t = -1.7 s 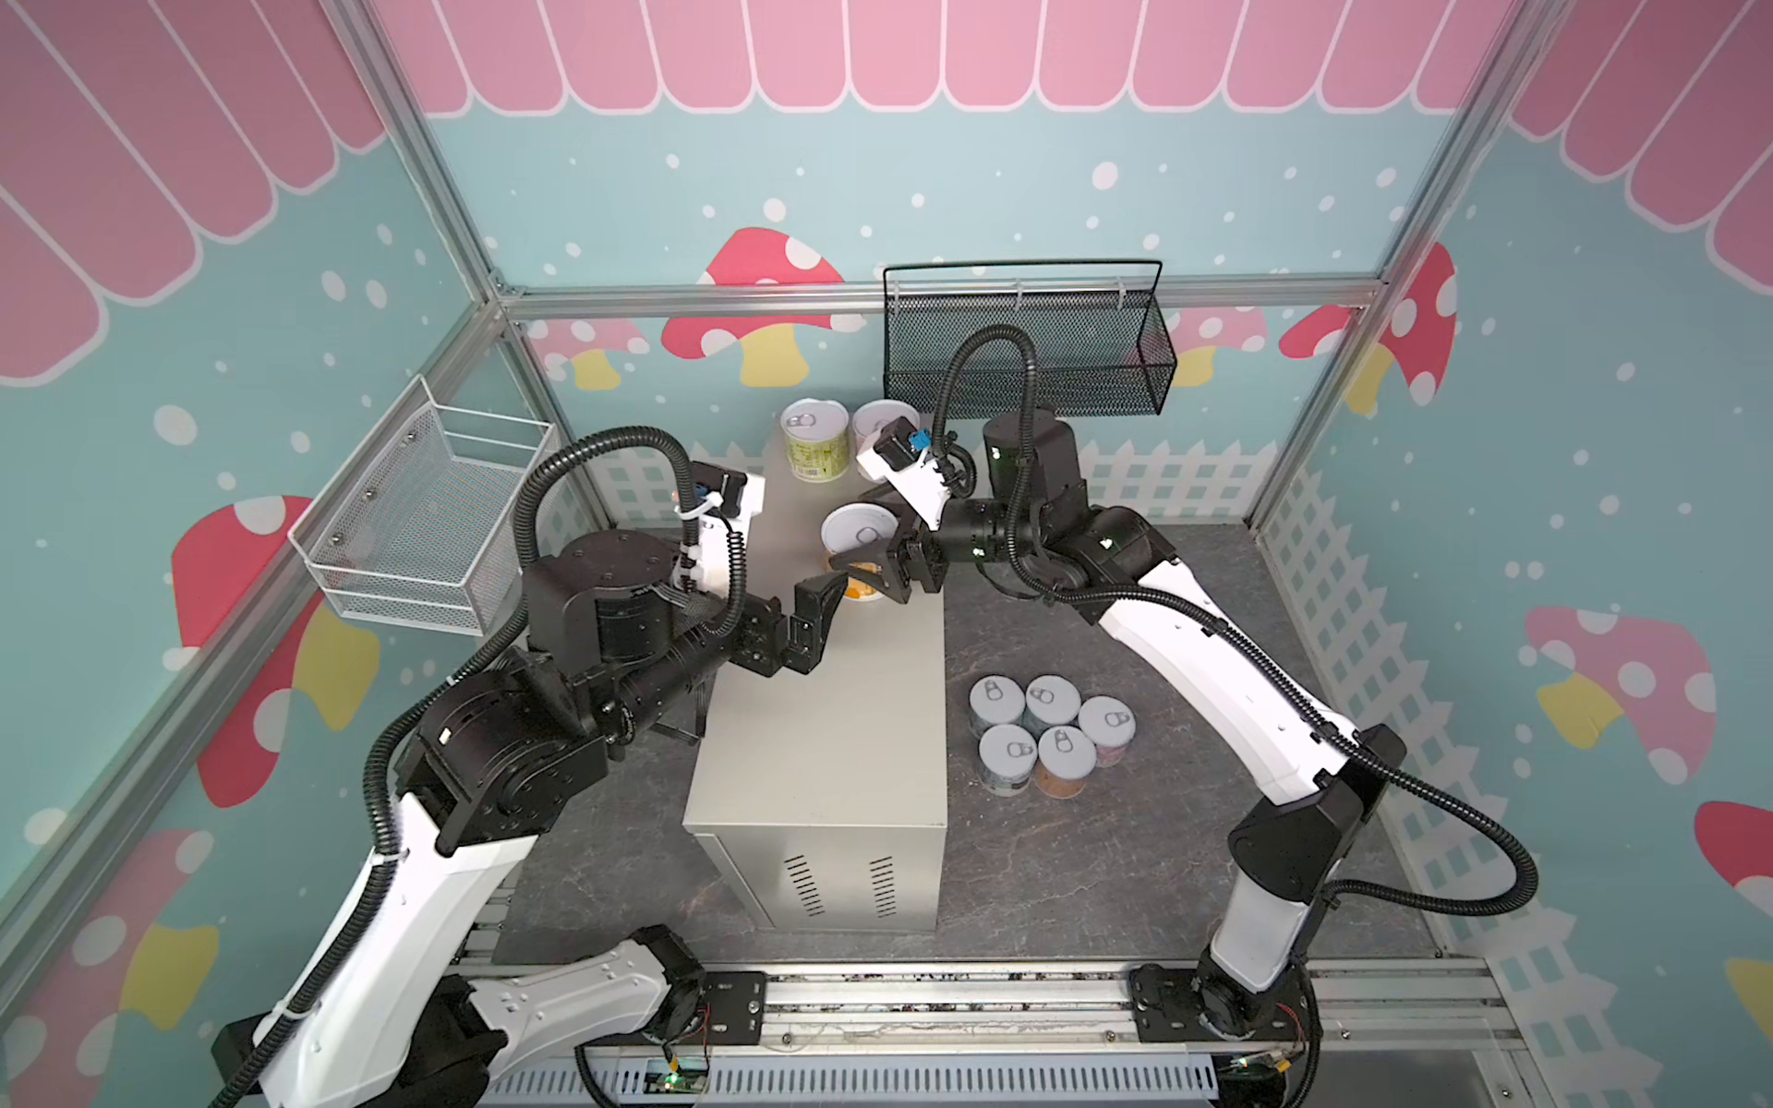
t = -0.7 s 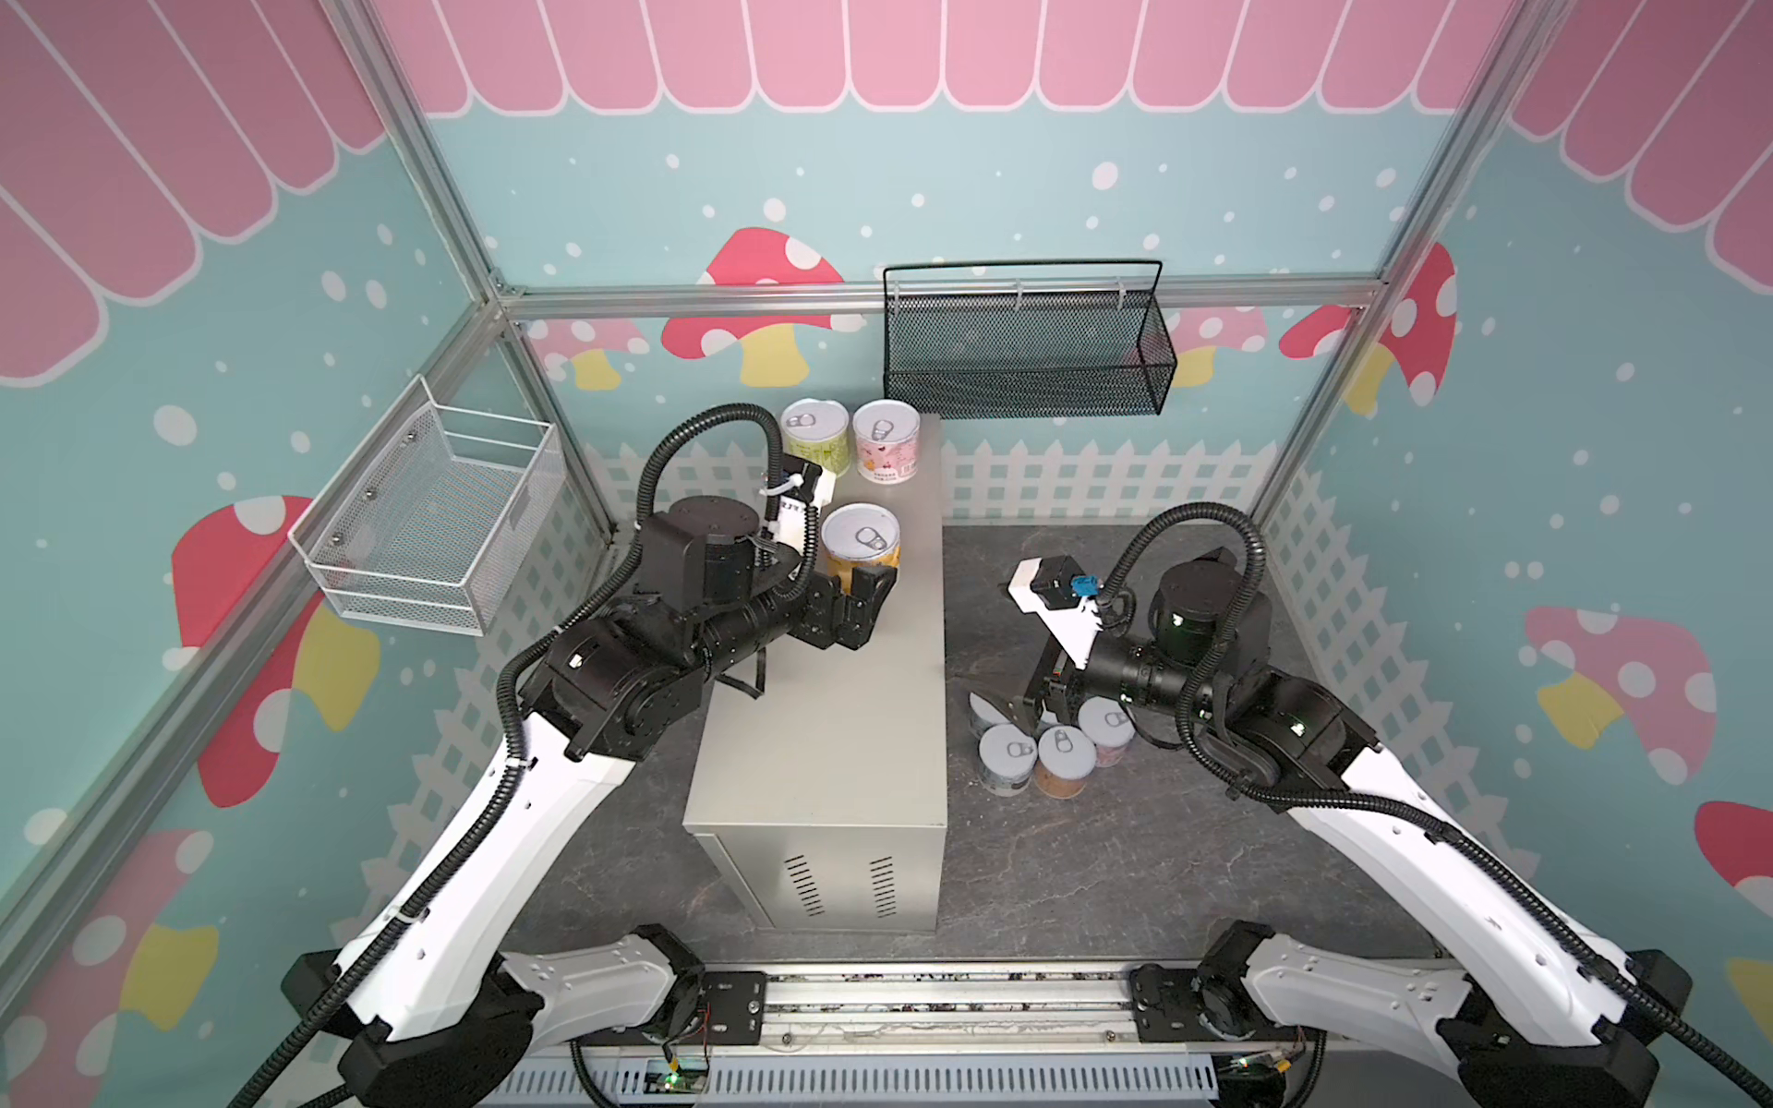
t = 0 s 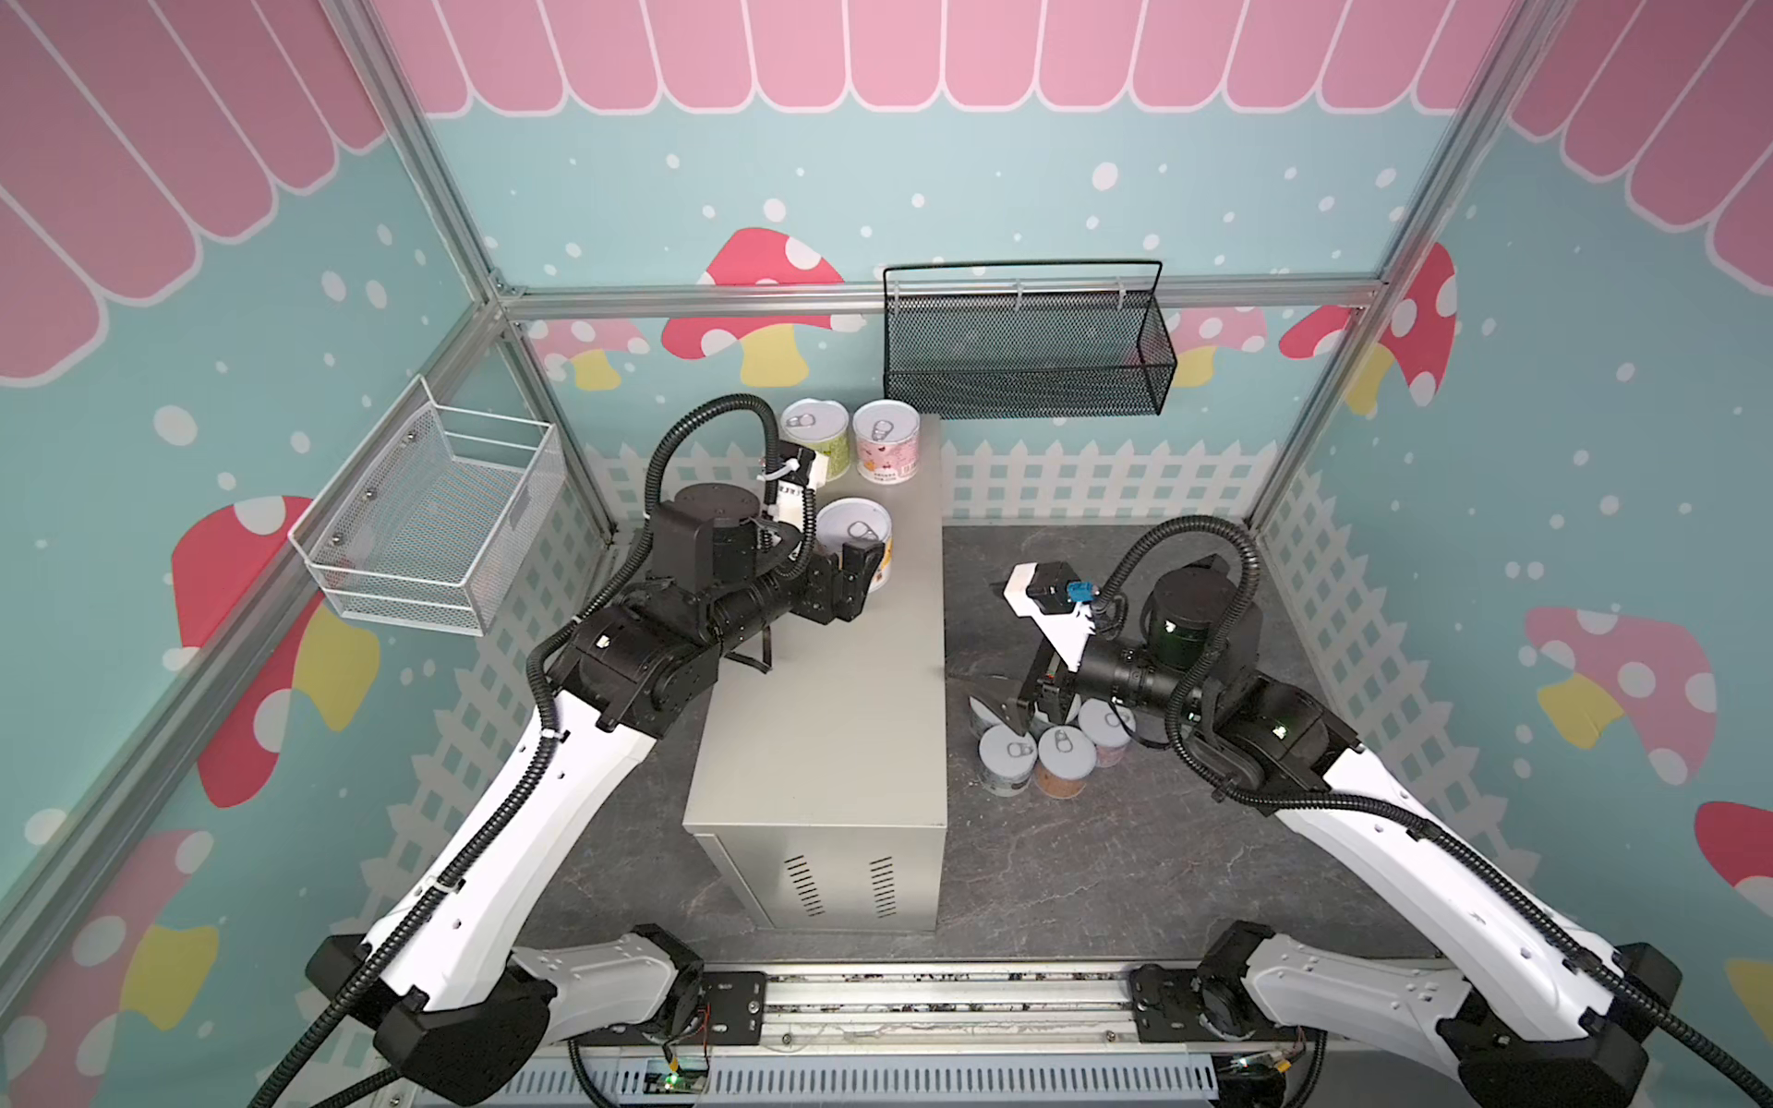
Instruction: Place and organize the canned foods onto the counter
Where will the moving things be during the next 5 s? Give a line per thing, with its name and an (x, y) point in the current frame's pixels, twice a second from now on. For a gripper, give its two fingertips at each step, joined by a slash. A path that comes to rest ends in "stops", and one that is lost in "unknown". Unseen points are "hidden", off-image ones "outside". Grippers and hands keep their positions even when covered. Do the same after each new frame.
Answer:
orange-yellow labeled can: (853, 543) (833, 527) (820, 517) (811, 512) (803, 506) stops
robot's left gripper: (810, 526)/(879, 548) (772, 524)/(838, 543) (775, 511)/(844, 537) (793, 504)/(853, 525) (770, 490)/(824, 505) (777, 479)/(828, 495) (774, 484)/(832, 501) (727, 492)/(803, 510) (642, 495)/(716, 487) (673, 496)/(739, 490) (696, 498)/(759, 495)
robot's right gripper: (947, 676)/(985, 600) (943, 673)/(982, 598) (939, 660)/(982, 590) (937, 655)/(980, 586) (924, 650)/(966, 583) (921, 644)/(963, 578) (922, 640)/(965, 573) (920, 597)/(969, 542) (896, 556)/(926, 524) stops

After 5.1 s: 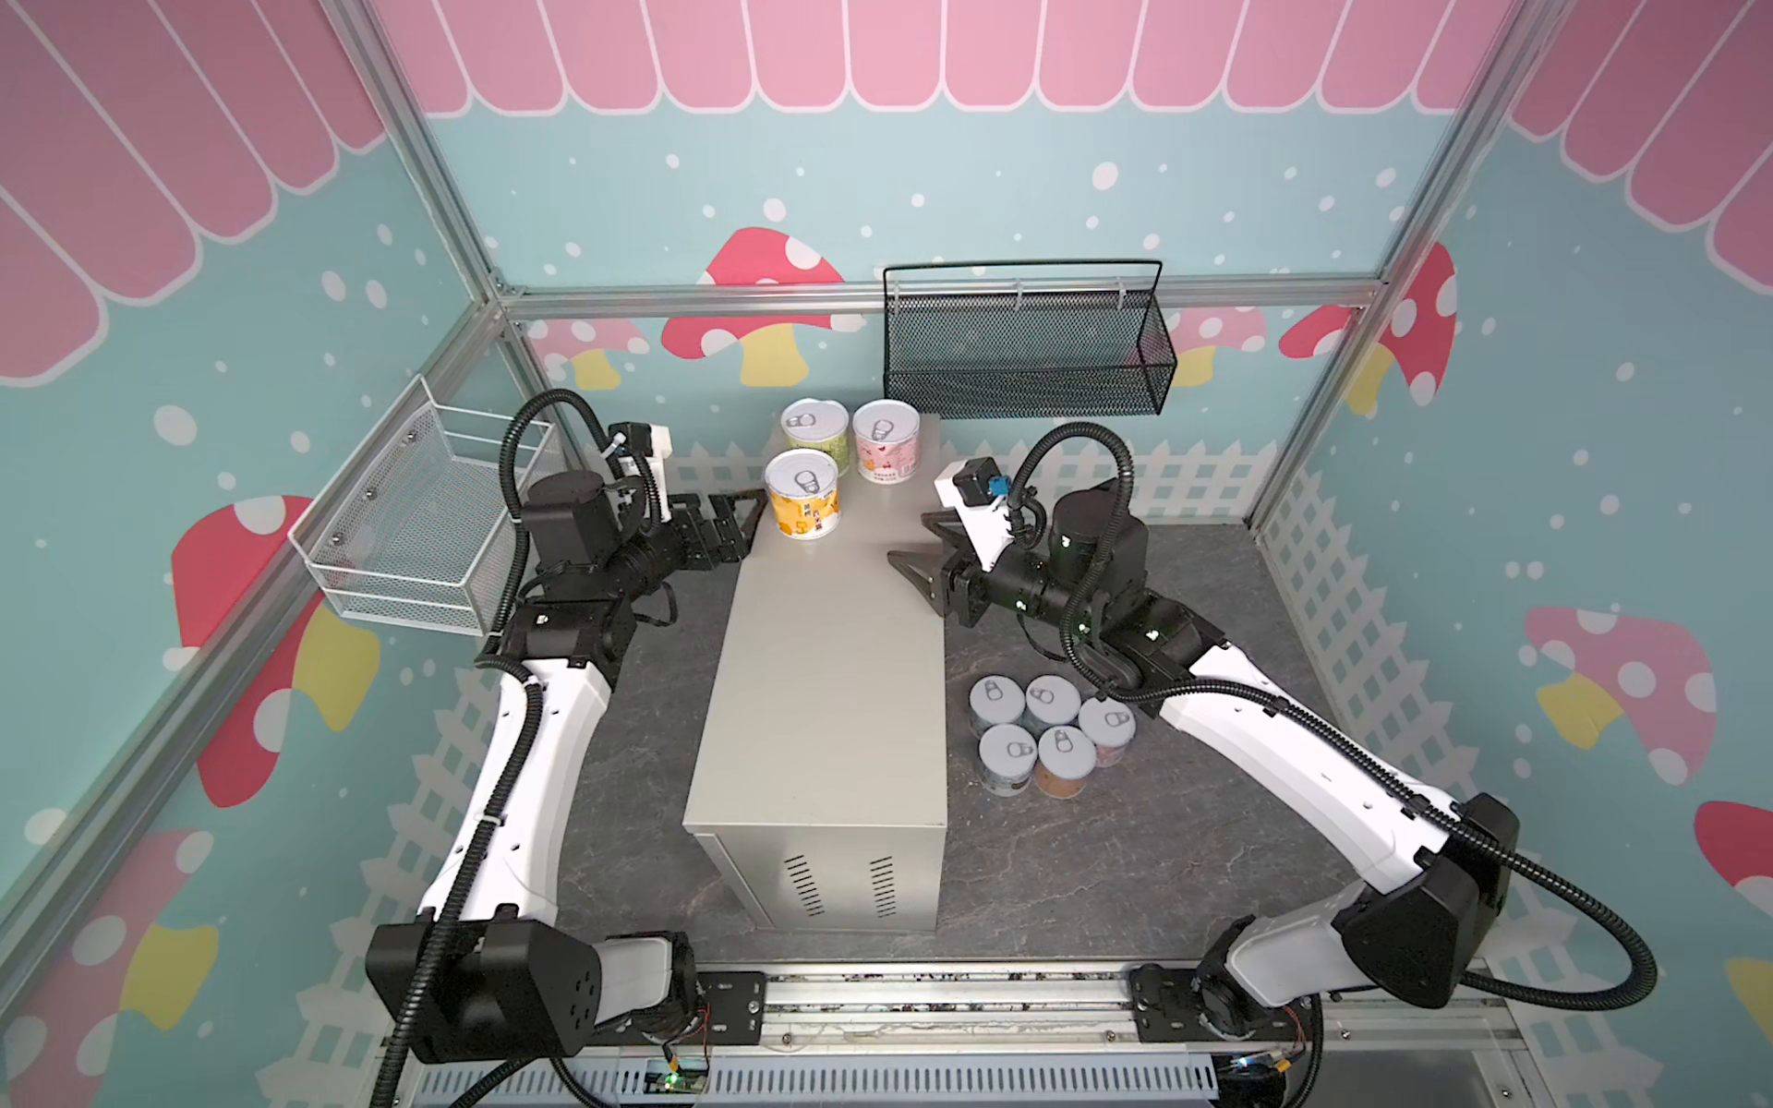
robot's left gripper: (699, 499)/(762, 496) (703, 502)/(765, 498) (709, 503)/(770, 500) (684, 504)/(757, 504) (689, 505)/(764, 510) (690, 510)/(759, 508) (702, 511)/(767, 508) (707, 510)/(772, 508) (697, 510)/(768, 509) (697, 543)/(788, 564) (763, 631)/(844, 675)
robot's right gripper: (890, 554)/(920, 526) (894, 558)/(923, 529) (896, 560)/(926, 530) (930, 562)/(991, 524) (988, 622)/(1060, 600) (1008, 666)/(1079, 646) (1013, 671)/(1085, 651) (1016, 672)/(1088, 653) (1019, 687)/(1090, 672) (1084, 719)/(1154, 733) (1127, 748)/(1193, 785)

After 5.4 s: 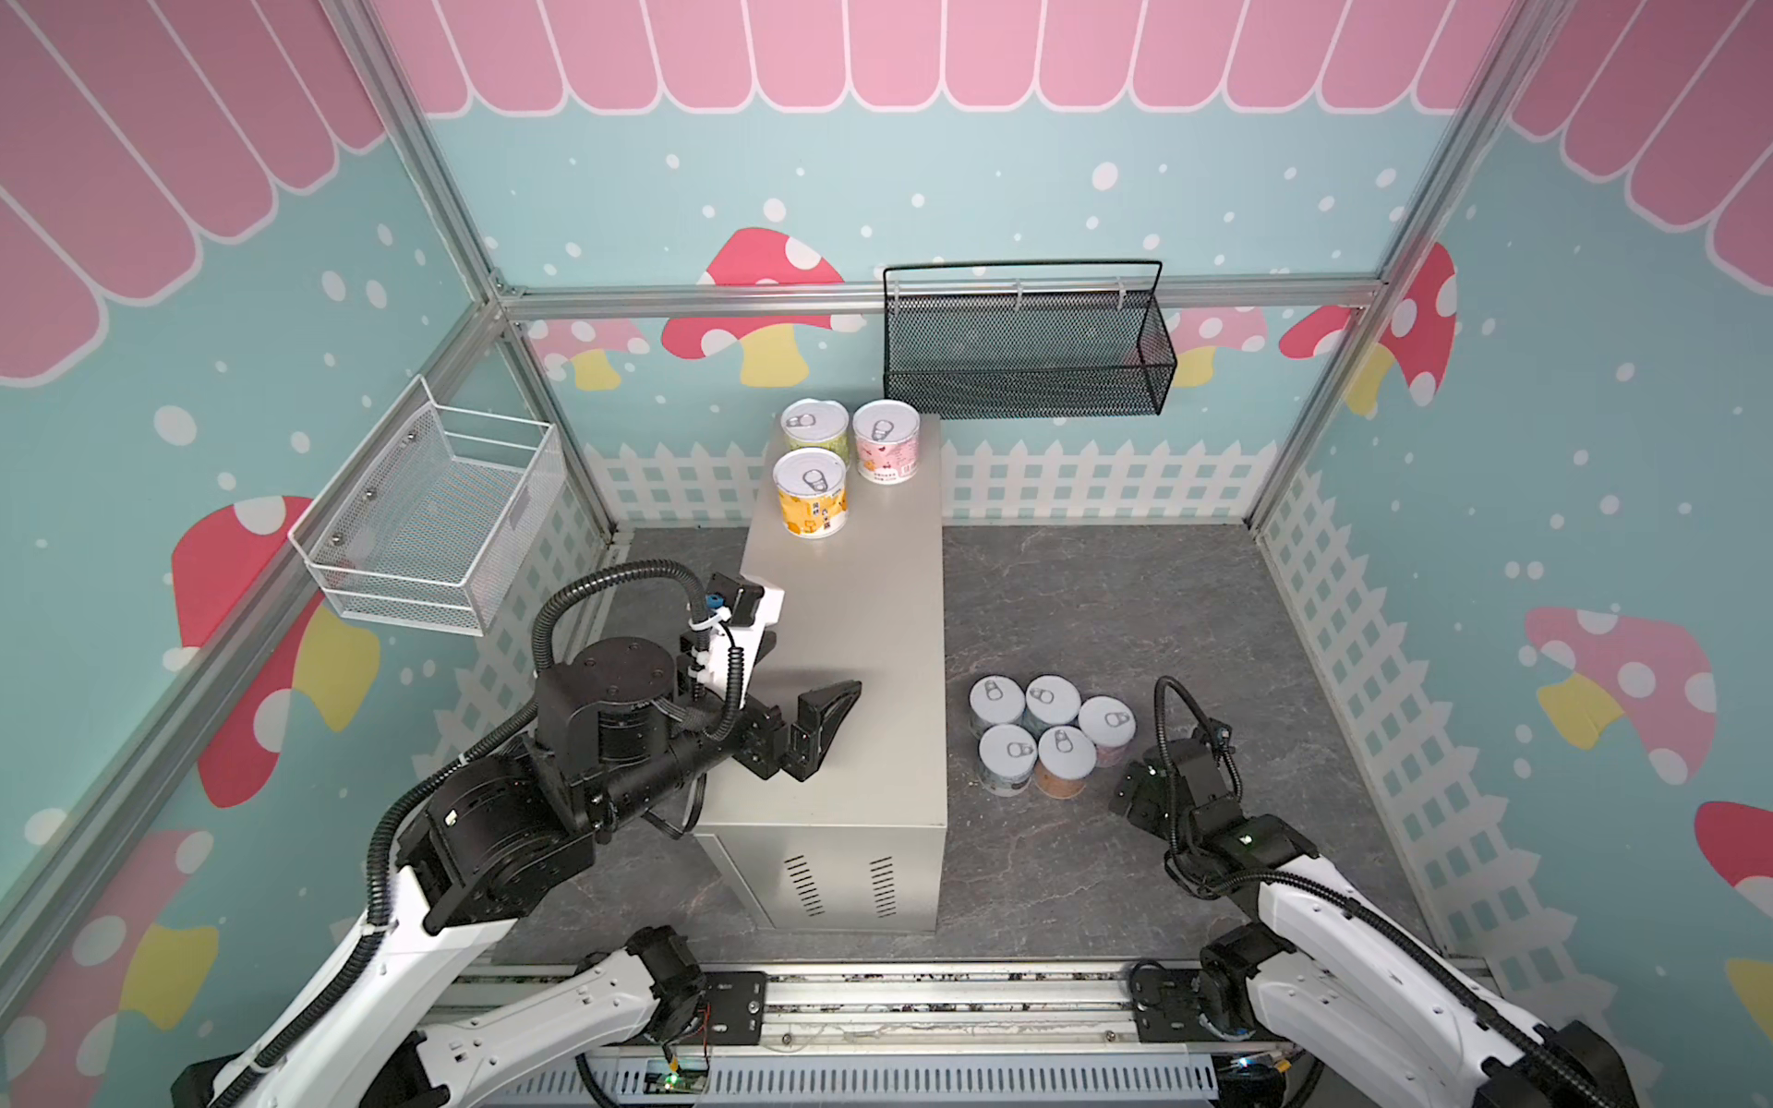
pink labeled can: (1105, 731) (1103, 731) (1104, 731) (1106, 731) (1108, 731) (1106, 728) (1103, 695) (1092, 637) (1043, 556) (934, 551) (896, 546)
robot's left gripper: (778, 640)/(858, 688) (791, 645)/(870, 692) (793, 649)/(871, 697) (791, 652)/(869, 701) (857, 671)/(929, 737) (965, 684)/(1034, 771) (977, 687)/(1045, 775) (922, 669)/(995, 755) (795, 643)/(874, 719) (760, 626)/(842, 689) (770, 600)/(841, 651)
robot's right gripper: (1125, 777)/(1187, 817) (1090, 734)/(1156, 750) (1073, 706)/(1135, 717) (1083, 704)/(1140, 717) (1084, 711)/(1136, 722) (1083, 709)/(1131, 718) (1089, 712)/(1139, 720) (1071, 623)/(1119, 613) (1026, 566)/(1063, 533) (909, 561)/(942, 523) (871, 552)/(911, 516)

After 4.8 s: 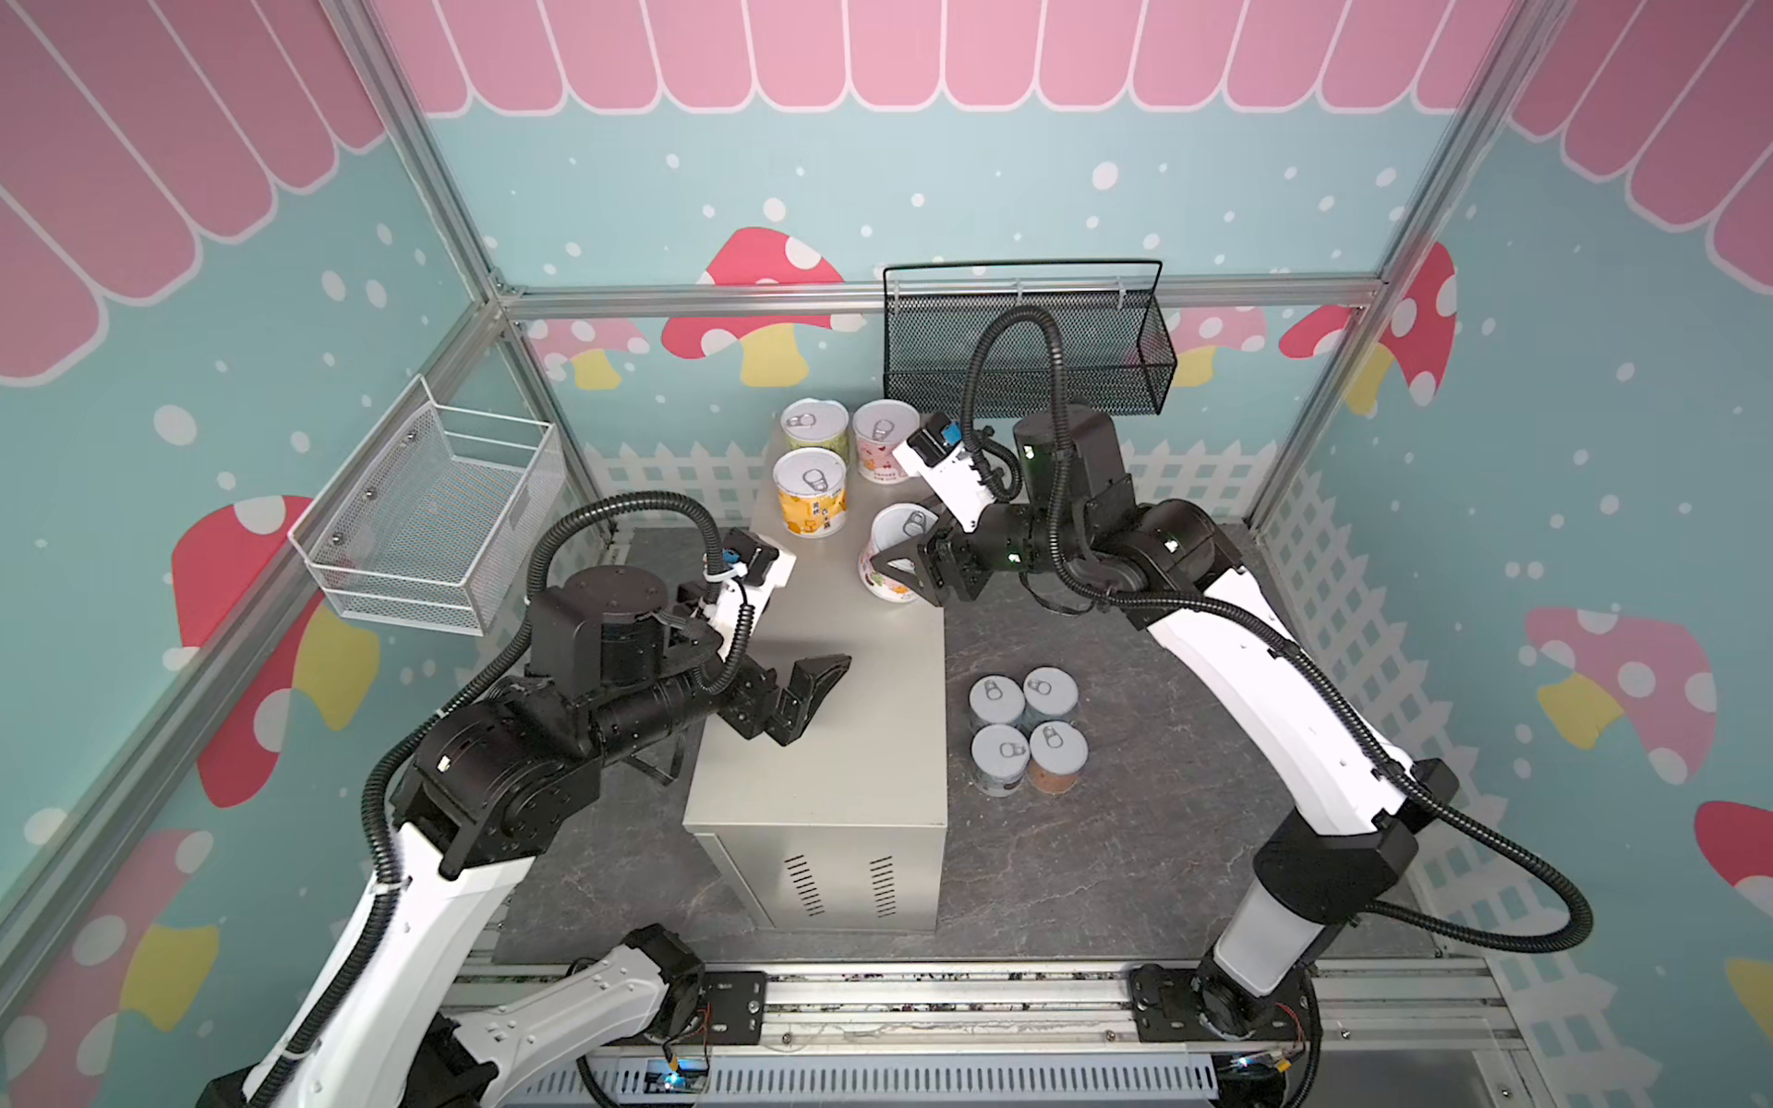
pink labeled can: (900, 551) (892, 540) (892, 543) (895, 542) (890, 530) (886, 518) (889, 501) stops
robot's right gripper: (877, 559)/(915, 522) (864, 544)/(906, 509) (862, 547)/(906, 511) (870, 569)/(920, 530) (879, 565)/(919, 537) (874, 544)/(915, 520) (876, 523)/(918, 501) (877, 514)/(918, 493) (874, 511)/(914, 490) (869, 515)/(918, 490) (897, 526)/(960, 496)

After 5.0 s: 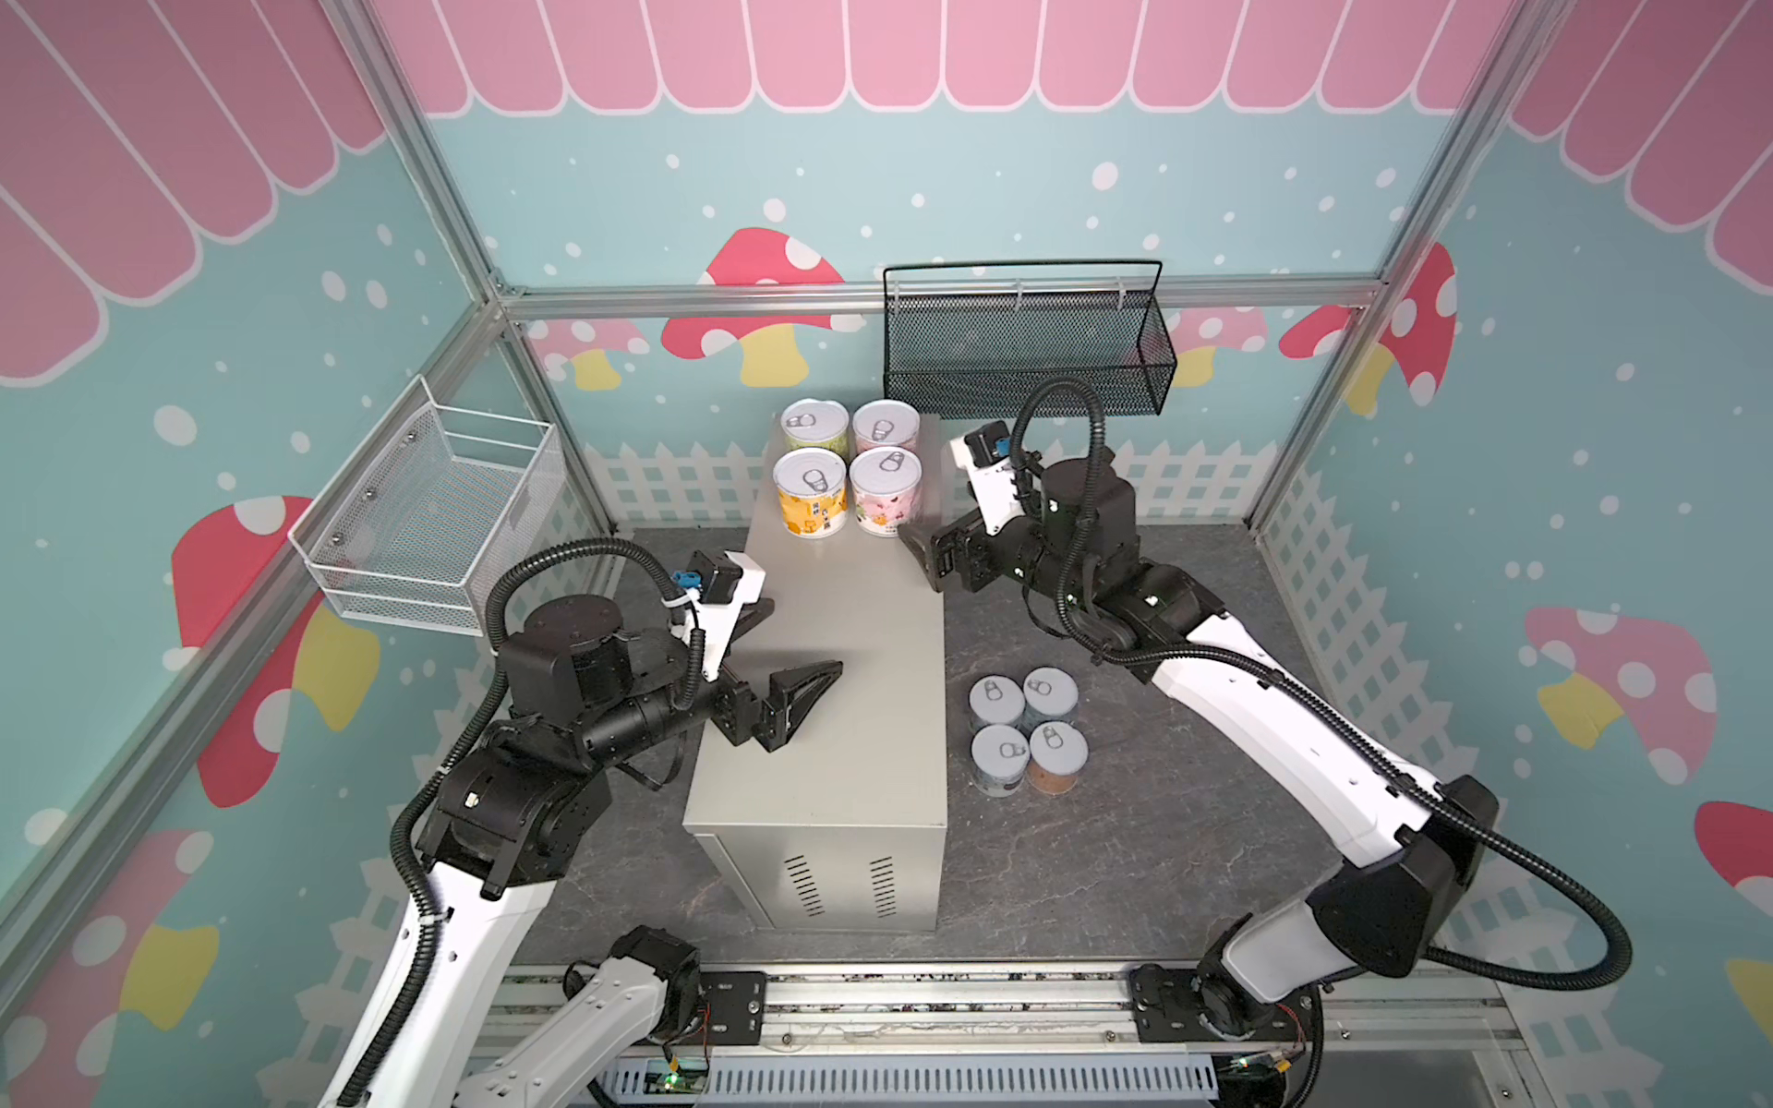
robot's left gripper: (775, 607)/(838, 668) (775, 607)/(838, 668) (773, 608)/(837, 669) (773, 609)/(836, 670) (772, 609)/(836, 669) (771, 609)/(836, 669) (771, 608)/(835, 668) (830, 613)/(889, 686) (903, 633)/(961, 719) (911, 632)/(970, 721) (915, 641)/(974, 729)
robot's right gripper: (903, 524)/(967, 494) (955, 488)/(1019, 467) (932, 483)/(993, 462) (927, 490)/(985, 468) (926, 498)/(984, 474) (927, 501)/(984, 478) (956, 522)/(1018, 497) (1004, 627)/(1067, 608) (1035, 728)/(1098, 721) (1038, 782)/(1104, 783) (1028, 789)/(1092, 792)

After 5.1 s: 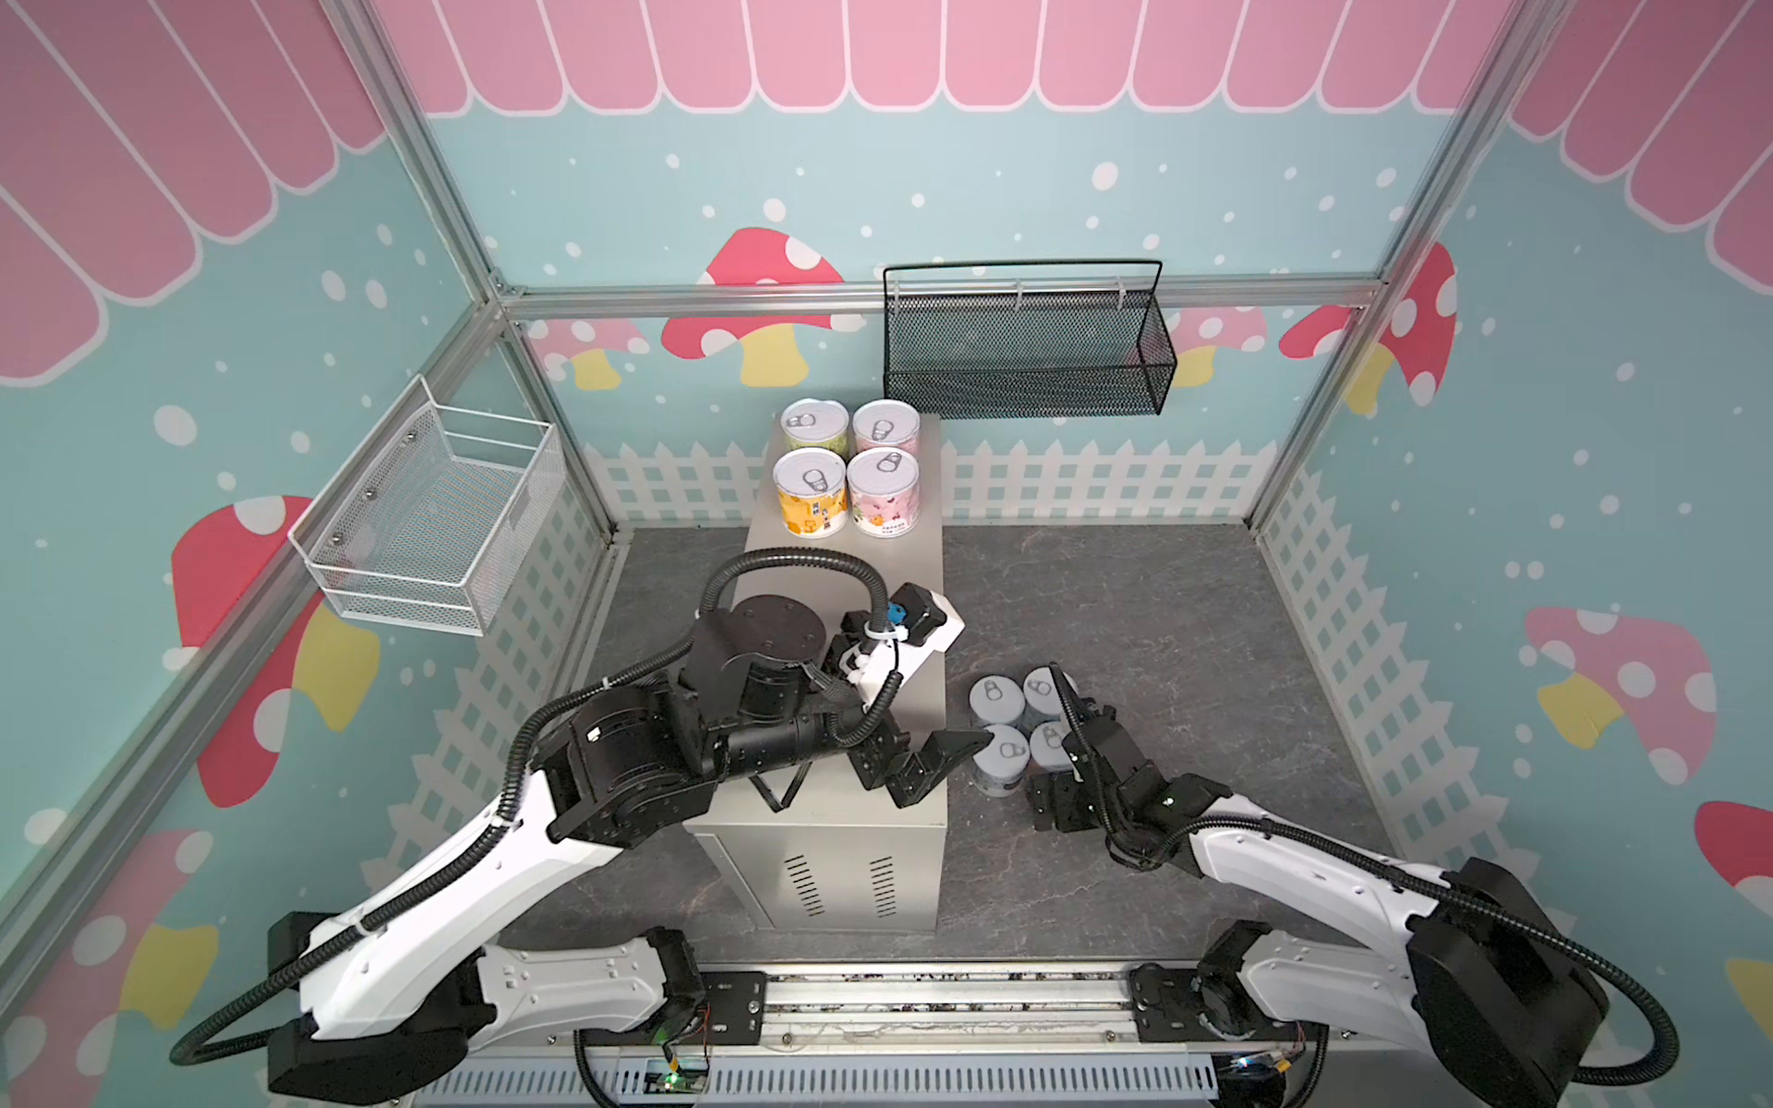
peach-brown labeled can: (1055, 759) (1055, 759) (1052, 756) (1050, 753) (1052, 742) (1062, 689) (1049, 617) (971, 603) (879, 614) (816, 627) (801, 629)
robot's left gripper: (931, 648)/(987, 738) (981, 679)/(1034, 775) (989, 686)/(1042, 783) (985, 681)/(1039, 778) (976, 675)/(1033, 771) (933, 658)/(996, 753) (840, 648)/(914, 734) (746, 652)/(830, 726) (693, 663)/(781, 730) (686, 665)/(775, 732) (715, 659)/(805, 724)
robot's right gripper: (1025, 789)/(1089, 791) (1026, 769)/(1089, 771) (1026, 749)/(1087, 751) (1024, 743)/(1076, 742) (1031, 739)/(1078, 736) (1035, 685)/(1084, 669) (1021, 624)/(1063, 585) (939, 619)/(970, 566) (832, 628)/(865, 575) (780, 644)/(814, 586) (763, 646)/(810, 573)

